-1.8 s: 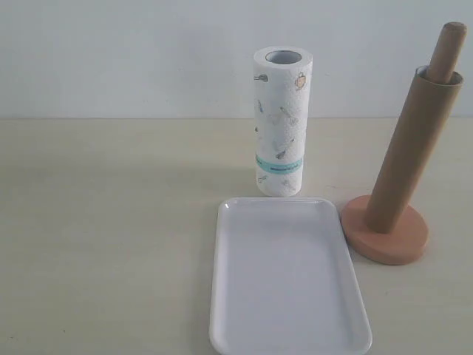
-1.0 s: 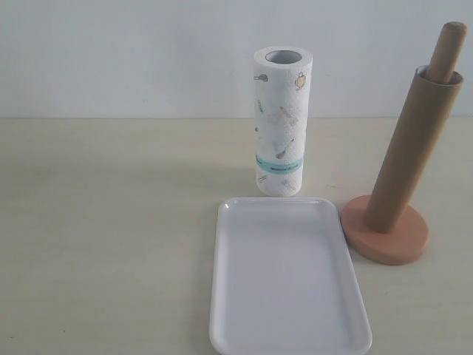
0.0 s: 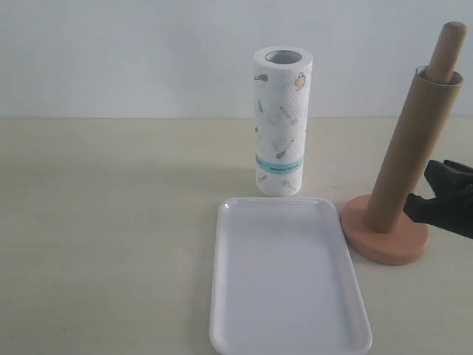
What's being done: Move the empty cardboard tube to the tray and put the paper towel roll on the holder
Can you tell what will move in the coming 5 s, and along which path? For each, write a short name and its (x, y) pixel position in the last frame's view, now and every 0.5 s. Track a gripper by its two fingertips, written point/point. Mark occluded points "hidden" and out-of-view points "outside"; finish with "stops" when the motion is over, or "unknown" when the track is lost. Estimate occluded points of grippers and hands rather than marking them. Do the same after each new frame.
brown cardboard tube: (411, 151) (411, 151) (410, 148) (422, 111) (444, 53) (451, 29) (457, 5) (334, 143) (288, 225) (287, 247) (290, 258)
robot's right gripper: (430, 170)/(439, 170) (386, 131)/(461, 134) (373, 149)/(409, 149) (384, 115)/(424, 111) outside outside outside (269, 137)/(313, 130) (250, 226)/(287, 222) (261, 239)/(296, 237) (262, 251)/(297, 249)

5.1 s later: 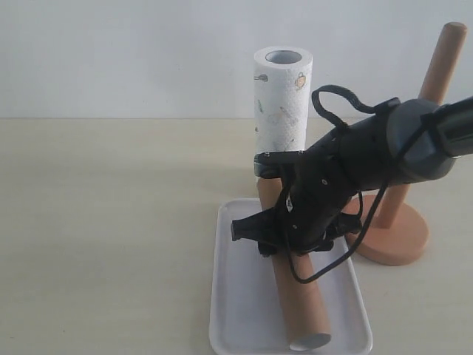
robot's right gripper: (262, 251)/(297, 249) (256, 252)/(302, 248) (260, 201)/(309, 197) (321, 122)/(358, 119) (423, 47)/(423, 47) (439, 33)/(439, 33) (428, 43)/(428, 43) (370, 150)/(371, 150) (366, 209)/(366, 209) (406, 300)/(406, 300) outside

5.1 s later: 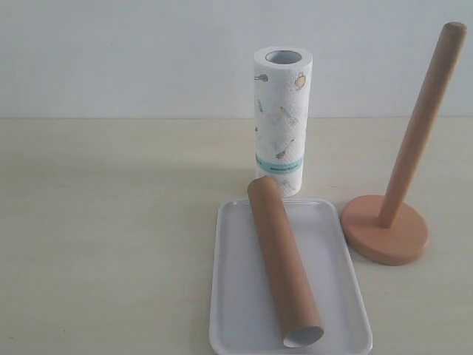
robot's left gripper: outside outside outside outside outside outside outside outside outside outside (89, 101)/(92, 102)

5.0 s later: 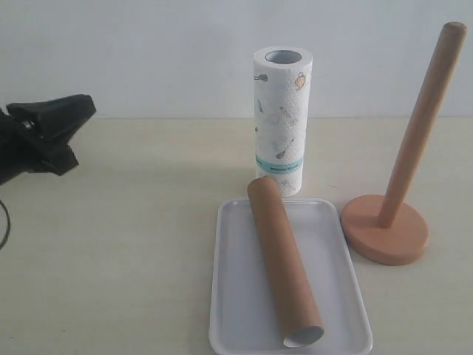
white printed paper towel roll: (282, 121) (282, 121) (282, 121) (282, 121) (282, 121) (286, 114) (305, 81) (338, 37) (406, 9) (454, 0) (456, 13)
robot's left gripper: (89, 101)/(92, 102) (177, 96)/(216, 124) (228, 99)/(267, 125) (246, 95)/(285, 121) (268, 93)/(306, 120) (279, 97)/(310, 119) (299, 64)/(331, 93) outside/(371, 9) outside outside outside

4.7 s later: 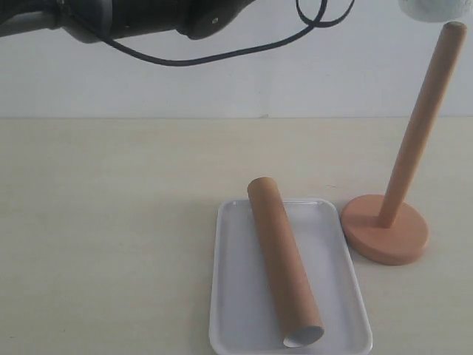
white printed paper towel roll: (464, 0) (450, 22) (425, 104) (418, 137) (413, 156) (409, 156) (404, 155) stops
robot's left gripper: outside outside (436, 68)/outside (424, 126)/(456, 169) (424, 131)/(456, 172) (425, 110)/(466, 149) outside outside (468, 98)/(471, 100) (366, 214)/(369, 217) (354, 244)/(356, 248)

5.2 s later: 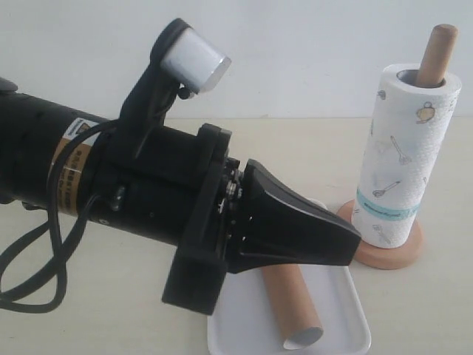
robot's left gripper: (354, 244)/(356, 248) (354, 244)/(356, 248) (323, 111)/(327, 112) (77, 142)/(79, 139) outside outside outside outside outside stops

